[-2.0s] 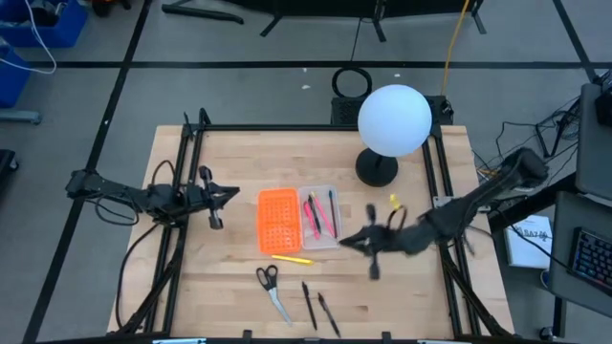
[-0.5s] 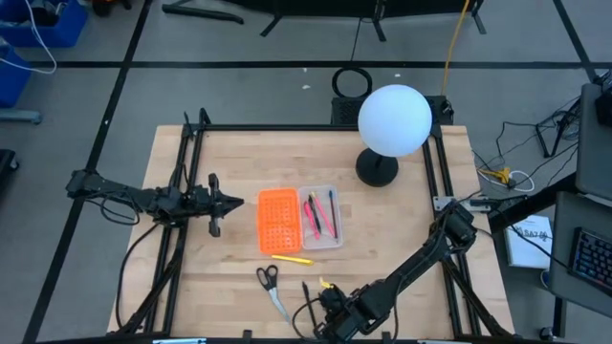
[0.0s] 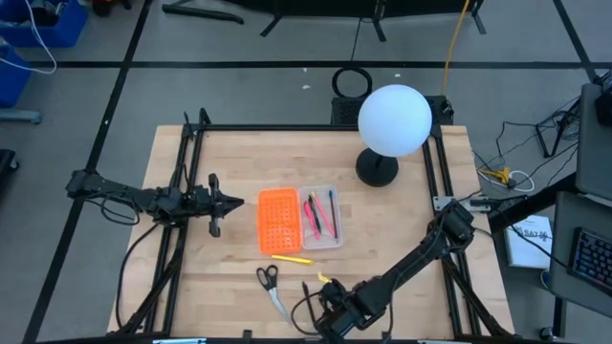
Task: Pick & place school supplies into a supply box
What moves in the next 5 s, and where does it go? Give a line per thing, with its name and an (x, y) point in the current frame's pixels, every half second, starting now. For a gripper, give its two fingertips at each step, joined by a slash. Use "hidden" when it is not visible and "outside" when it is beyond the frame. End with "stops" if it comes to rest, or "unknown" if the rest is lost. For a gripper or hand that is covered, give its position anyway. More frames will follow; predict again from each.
black pen with grip: hidden hidden (329, 315) (330, 315) hidden hidden hidden (315, 216) stops
robot's right gripper: (330, 318)/(339, 311) (335, 318)/(343, 311) (358, 310)/(365, 302) (361, 308)/(367, 304) (363, 309)/(364, 308) (345, 297)/(346, 296) (335, 281)/(335, 280) (317, 217)/(318, 217) (316, 218)/(317, 218) (314, 220)/(318, 219) (314, 203)/(317, 198)

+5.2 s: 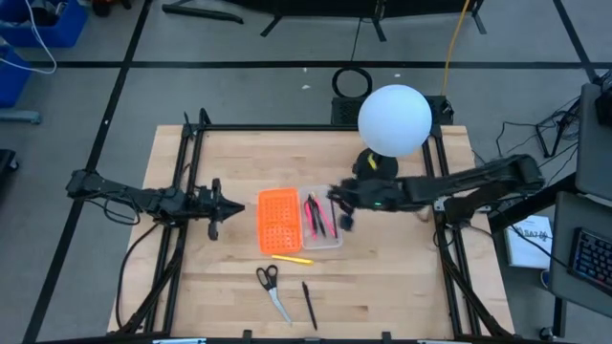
yellow pen: (292, 259) (292, 259) (292, 259) (292, 259) (292, 259) (292, 259) (292, 259) hidden hidden (305, 265) (316, 265)
robot's left gripper: (245, 207)/(245, 209) (243, 208)/(243, 210) (244, 198)/(245, 200) (264, 210)/(265, 212) (301, 251)/(301, 254) (294, 260)/(293, 270) (292, 264)/(291, 273) (295, 256)/(294, 265) (293, 264)/(293, 265) (304, 269)/(304, 271) (332, 257)/(332, 258)
robot's right gripper: (327, 195)/(327, 192) (362, 196)/(362, 196) (367, 201)/(367, 201) (368, 205)/(368, 205) stops

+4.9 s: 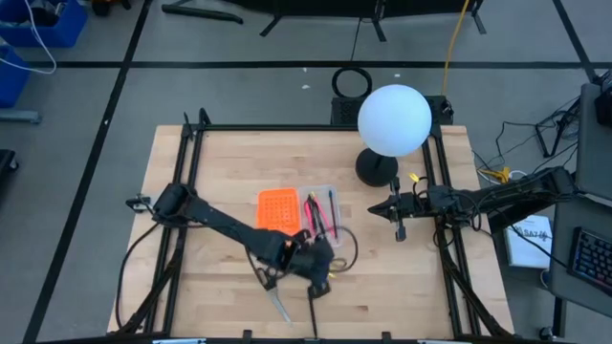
robot's left gripper: (329, 263)/(329, 264) (328, 260)/(328, 264) (332, 279)/(328, 291) (327, 263)/(320, 274) (327, 267)/(319, 278) (328, 266)/(322, 276) (333, 271)/(333, 273) (338, 269)/(338, 269) (334, 270)/(332, 272) (335, 273)/(334, 275) (319, 272)/(317, 279)

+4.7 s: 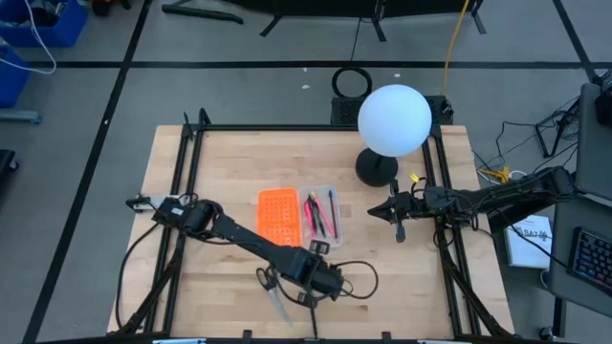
robot's left gripper: (325, 273)/(324, 276) (319, 270)/(317, 281) (318, 268)/(316, 279) (315, 272)/(315, 274) (325, 268)/(325, 268) (323, 254)/(323, 254) (293, 225)/(293, 225) (263, 204)/(263, 204) (257, 198)/(257, 200) stops
robot's right gripper: (368, 210)/(368, 210) (368, 209)/(368, 209) (368, 209)/(368, 209) (368, 210)/(368, 210) (368, 210)/(368, 210) (368, 215)/(368, 215) (370, 225)/(370, 225) (350, 238)/(350, 238) (341, 277)/(341, 274) (339, 278)/(338, 262) (345, 281)/(344, 266)

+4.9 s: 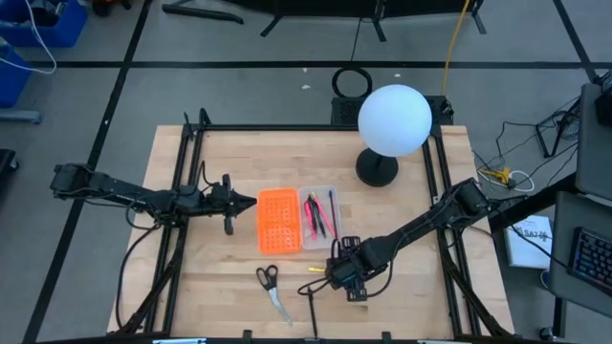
yellow pen: (330, 270) (331, 269) (332, 269) hidden hidden hidden (317, 204) (321, 211) stops
robot's right gripper: (348, 281)/(346, 266) (340, 277)/(340, 263) (343, 276)/(343, 265) (343, 268)/(344, 266) (341, 268)/(341, 266) (331, 220)/(330, 217) (321, 197)/(319, 195) (324, 203)/(322, 202) (323, 206)/(318, 204) (319, 204)/(314, 198) (326, 238)/(325, 236)

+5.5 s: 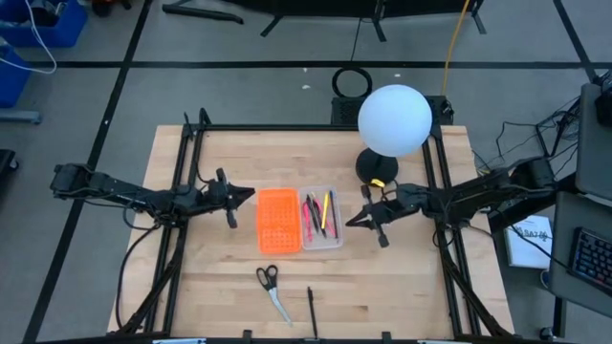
robot's left gripper: (255, 189)/(256, 191) (255, 189)/(256, 192) (256, 191)/(256, 193) (273, 227)/(273, 230) (310, 256)/(310, 259) (320, 295)/(319, 297) (318, 296)/(312, 304) (322, 289)/(311, 300) (320, 297)/(306, 304) (318, 291)/(304, 298) (316, 290)/(302, 295)
robot's right gripper: (344, 224)/(344, 224) (354, 220)/(354, 220) stops

